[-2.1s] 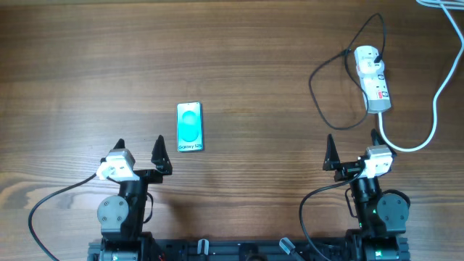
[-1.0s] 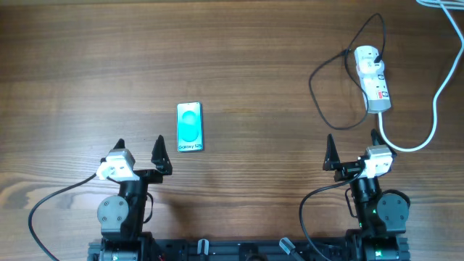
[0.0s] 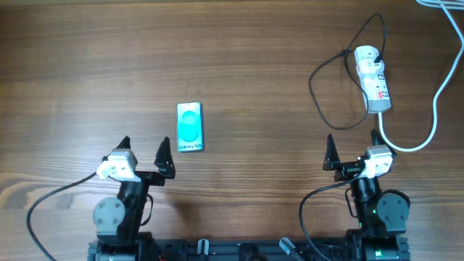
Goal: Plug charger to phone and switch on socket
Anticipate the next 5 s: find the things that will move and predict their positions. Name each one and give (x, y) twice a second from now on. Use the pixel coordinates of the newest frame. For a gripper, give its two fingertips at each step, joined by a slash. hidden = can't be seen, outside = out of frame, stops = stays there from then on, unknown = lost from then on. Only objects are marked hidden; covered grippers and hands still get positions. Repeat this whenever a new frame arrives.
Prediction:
robot's left gripper: (129, 138)/(166, 138) (112, 116)/(154, 114) (146, 81)/(188, 82) (172, 106)/(209, 106) (178, 119)/(212, 119) (177, 121)/(210, 122) (171, 126)/(204, 126) (175, 125)/(207, 124) (177, 126)/(202, 125) (180, 131)/(199, 130) (180, 134)/(199, 133)

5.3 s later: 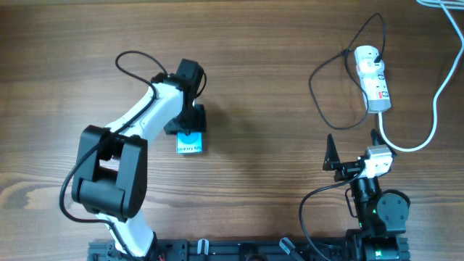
blue Galaxy S25 phone: (189, 128) (210, 121) (230, 123) (241, 127) (246, 126) (237, 114) (232, 104) (233, 100) (248, 104) (261, 109) (263, 111)
robot's left gripper: (180, 131)/(199, 130) (202, 120)/(221, 116) (227, 130)/(243, 120) (242, 136)/(254, 120) (243, 136)/(255, 119) (229, 114)/(244, 102) (225, 112)/(240, 98) (229, 107)/(243, 94) (239, 109)/(253, 95) (254, 118)/(270, 105) (256, 120)/(272, 106)
robot's right gripper: (330, 135)/(371, 130) (330, 135)/(371, 130) (330, 135)/(371, 130) (330, 135)/(371, 130) (330, 135)/(371, 130) (330, 135)/(370, 130) (324, 137)/(328, 141) (293, 144)/(309, 144) (247, 123)/(267, 116) (253, 117)/(266, 116) (258, 116)/(264, 117)

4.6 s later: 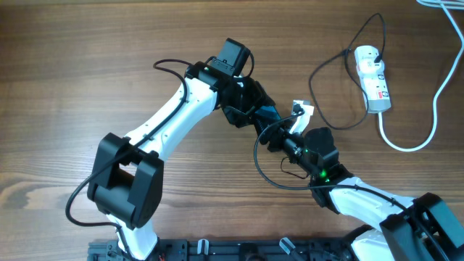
blue Galaxy S25 phone: (264, 111) (263, 111) (261, 112) (260, 113) (256, 116) (249, 115) (243, 114) (244, 113) (246, 112) (246, 110) (242, 106)
robot's left gripper: (256, 119)/(272, 106) (256, 120)/(272, 106) (255, 120)/(271, 106) (253, 122)/(269, 108) (243, 124)/(268, 102) (162, 88)/(180, 56) (172, 101)/(197, 77) (214, 115)/(231, 97) (239, 115)/(249, 104) (245, 107)/(248, 103) (239, 102)/(239, 101)
robot's right gripper: (254, 116)/(265, 117) (258, 116)/(264, 117) (259, 117)/(262, 118) (259, 119)/(260, 120) (253, 121)/(253, 121) (252, 130)/(252, 131) (249, 118)/(248, 120) (249, 118)/(248, 119) (249, 118)/(248, 119) (249, 115)/(248, 117) (251, 113)/(246, 131)

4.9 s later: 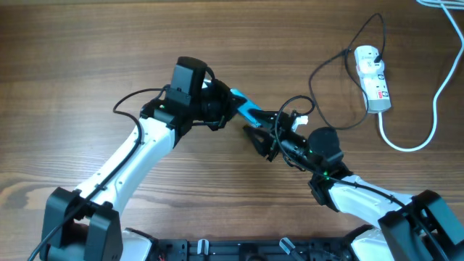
blue Galaxy S25 phone: (245, 107) (229, 106) (216, 107) (221, 109) (235, 115) stops
black charger cable: (348, 74) (348, 74) (348, 74) (348, 74) (348, 74) (348, 74) (348, 74) (344, 78) (338, 86) stops
robot's left gripper: (244, 103)/(245, 102) (208, 89)/(208, 88) (221, 99)/(221, 99) (227, 103)/(227, 102) (239, 107)/(239, 107) stops
robot's right gripper: (251, 112)/(246, 126) (249, 118)/(261, 133) (286, 129)/(310, 142) (315, 107)/(346, 126) (325, 53)/(345, 67) (323, 49)/(338, 60) (327, 55)/(331, 59) (306, 71)/(306, 71) (280, 118)/(287, 117) (270, 103)/(287, 103) (277, 102)/(284, 102)

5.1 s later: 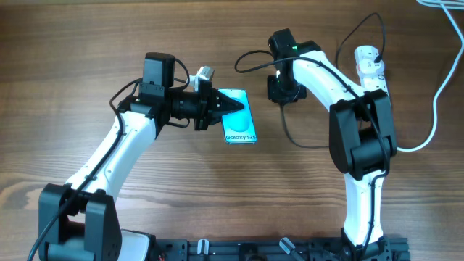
blue Galaxy S25 phone: (238, 116) (238, 116) (238, 116) (238, 116) (238, 116) (239, 100) (239, 85) (241, 76) (243, 78) stops
black charger cable: (336, 87) (336, 87) (332, 85) (337, 91) (337, 92) (330, 95) (323, 99) (318, 101) stops
robot's left gripper: (241, 109)/(242, 108) (241, 109)/(242, 108) (241, 109)/(242, 108) (241, 109)/(242, 108) (241, 109)/(242, 108) (246, 85)/(246, 85) (245, 69)/(245, 69) (247, 66)/(247, 66) (250, 70)/(250, 70) stops
robot's right gripper: (280, 102)/(283, 102) (279, 101)/(279, 101) (273, 98)/(273, 98) (289, 108)/(290, 108) (287, 114)/(288, 114) (276, 130)/(277, 130) (261, 135)/(261, 135) (254, 130)/(254, 130) stops

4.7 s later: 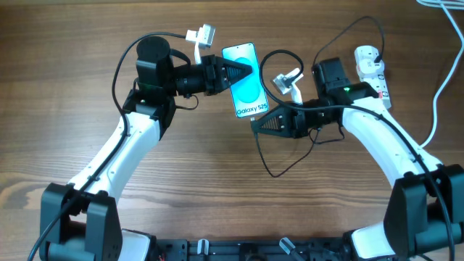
blue Galaxy S25 phone: (245, 80) (244, 80) (243, 79) (241, 79) (241, 79) (242, 79) (243, 79) (243, 79) (242, 78) (241, 77) (239, 72)
robot's right gripper: (254, 128)/(254, 128) (254, 127)/(254, 127) (253, 125)/(253, 125) (253, 126)/(253, 126) (253, 125)/(253, 125) (253, 124)/(253, 124) (253, 124)/(253, 124) (253, 124)/(253, 124) (252, 121)/(252, 121) (250, 121)/(250, 121) (249, 115)/(249, 115)

